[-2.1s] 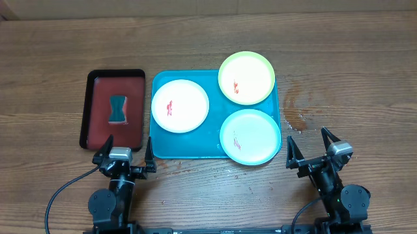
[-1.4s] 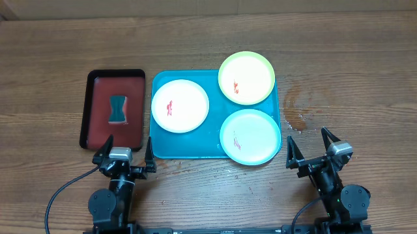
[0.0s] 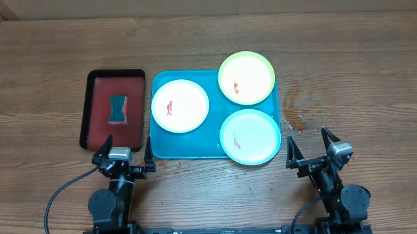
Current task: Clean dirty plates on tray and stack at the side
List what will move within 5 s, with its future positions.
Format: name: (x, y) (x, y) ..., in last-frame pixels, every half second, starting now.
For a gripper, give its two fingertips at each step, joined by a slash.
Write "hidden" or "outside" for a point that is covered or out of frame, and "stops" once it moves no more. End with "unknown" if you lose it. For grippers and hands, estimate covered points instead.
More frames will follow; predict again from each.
robot's left gripper: (112, 136)/(148, 138) (112, 136)/(148, 138) (109, 110)/(146, 114) (104, 87)/(142, 88) (101, 77)/(139, 77) (86, 83)/(125, 79) (87, 84)/(121, 81) (88, 89)/(118, 86) (105, 100)/(123, 100) (114, 113)/(121, 113) (120, 109)/(120, 109)
robot's right gripper: (290, 136)/(322, 129) (285, 139)/(315, 130) (288, 132)/(318, 121) (275, 96)/(301, 95) (235, 87)/(254, 89) (210, 90)/(225, 90) (204, 101)/(210, 101) (210, 106)/(210, 106) stops

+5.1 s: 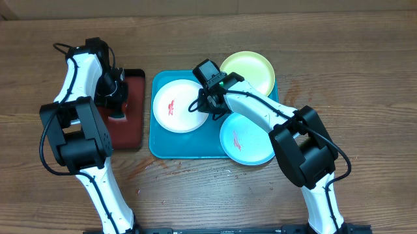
green and orange sponge: (117, 107) (138, 96) (166, 86) (170, 99) (176, 106) (183, 109) (166, 109) (178, 105) (173, 105) stops
robot's left gripper: (120, 109)/(120, 109) (130, 83)/(130, 83) (170, 88)/(170, 88) (170, 99)/(170, 99) (175, 109)/(175, 109) (184, 106)/(184, 106) (161, 110)/(161, 110) (185, 105)/(185, 105) (165, 102)/(165, 102) (182, 106)/(183, 106) (166, 98)/(167, 98)

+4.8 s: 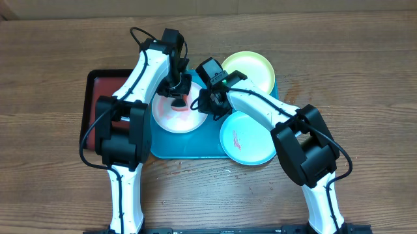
white plate: (180, 107) (180, 107) (180, 107) (180, 107) (180, 107) (180, 107) (180, 107) (187, 96) (194, 82) (202, 69) (194, 75)
green and orange sponge: (180, 99) (164, 109) (187, 100) (186, 104) (183, 105) (167, 95) (158, 69) (142, 72) (125, 82) (107, 92) (107, 92)
robot's left gripper: (180, 97)/(180, 97) (164, 109)/(164, 109) (185, 98)/(185, 98) (167, 99)/(168, 99) (185, 111)/(185, 111) (166, 93)/(166, 93) (168, 74)/(169, 74) (123, 44)/(123, 44) (123, 67)/(123, 67) (105, 89)/(105, 88) (107, 89)/(107, 89)
robot's right gripper: (209, 109)/(209, 109) (209, 109)/(209, 109) (209, 109)/(209, 109) (209, 109)/(209, 109) (209, 109)/(209, 109) (209, 109)/(209, 109) (209, 110)/(209, 110) (219, 103)/(219, 103) (220, 95)/(220, 95) (231, 79)/(231, 79) (223, 81)/(223, 81)

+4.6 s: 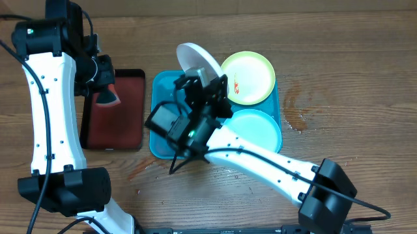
white plate: (200, 68) (192, 77) (186, 87) (201, 93) (269, 80) (307, 94) (315, 101) (316, 107) stops
light blue plate: (250, 137) (250, 137) (250, 137) (250, 137) (250, 137) (250, 137) (250, 137) (250, 137) (250, 137) (250, 136) (238, 134)
green and orange sponge: (107, 92) (108, 92) (109, 91) (116, 87) (136, 78) stops
robot's left gripper: (106, 89)/(107, 89) (107, 88)/(107, 88) (107, 88)/(107, 88) (116, 84)/(117, 84) (134, 78)/(135, 78) stops
robot's right gripper: (228, 80)/(228, 80) (222, 81)/(222, 81) (215, 96)/(215, 96) (230, 92)/(230, 92) (308, 89)/(308, 89) (336, 108)/(337, 108) (338, 126)/(339, 126) (325, 113)/(337, 122) (277, 127)/(290, 131) (276, 140)/(281, 141) (276, 141)/(276, 142)

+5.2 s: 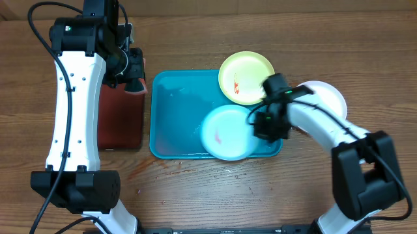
light blue plate: (231, 133) (217, 126) (203, 120) (195, 116) (194, 114) (190, 118) (185, 123) stops
green and orange sponge: (136, 78) (136, 77) (136, 76) (145, 80) (167, 90) (175, 107) (176, 116) (175, 116) (173, 115) (173, 118) (173, 121)
robot's left gripper: (134, 77)/(135, 77) (134, 76)/(134, 76) (134, 76)/(134, 76) (139, 79)/(140, 79) (169, 88)/(169, 88) (175, 110)/(175, 110) (173, 118)/(173, 118) (184, 127)/(184, 127) (171, 115)/(171, 115) (187, 122)/(188, 122) (170, 121)/(170, 121)
robot's right gripper: (257, 137)/(257, 137) (227, 120)/(227, 120) (221, 125)/(223, 126) (222, 115)/(231, 118) (222, 120)/(222, 120) (222, 122)/(222, 122) (212, 130)/(212, 130) stops

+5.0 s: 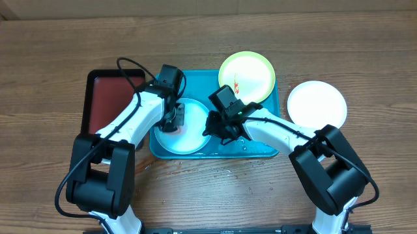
light blue plate: (183, 126) (183, 126) (183, 126) (183, 126) (183, 126) (183, 126) (183, 126) (183, 126) (183, 126) (190, 124) (210, 115)
green and orange sponge: (173, 121) (187, 127) (170, 120) (169, 122) (168, 125) (179, 133) (173, 124) (177, 120) (183, 116) (167, 102) (158, 92)
robot's left gripper: (170, 121)/(170, 121) (187, 127)/(187, 127) (166, 119)/(166, 119) (183, 125)/(183, 125) (169, 122)/(169, 122) (182, 132)/(182, 132) (184, 116)/(184, 116) (171, 119)/(171, 119) (189, 116)/(190, 116) (162, 99)/(162, 99) (157, 90)/(157, 90)
robot's right gripper: (212, 130)/(212, 130) (212, 130)/(212, 130) (212, 130)/(212, 130) (212, 130)/(212, 130) (212, 130)/(212, 130) (212, 130)/(212, 130) (212, 130)/(212, 130) (212, 130)/(212, 130) (212, 130)/(212, 130) (213, 130)/(213, 130) (240, 116)/(240, 116)

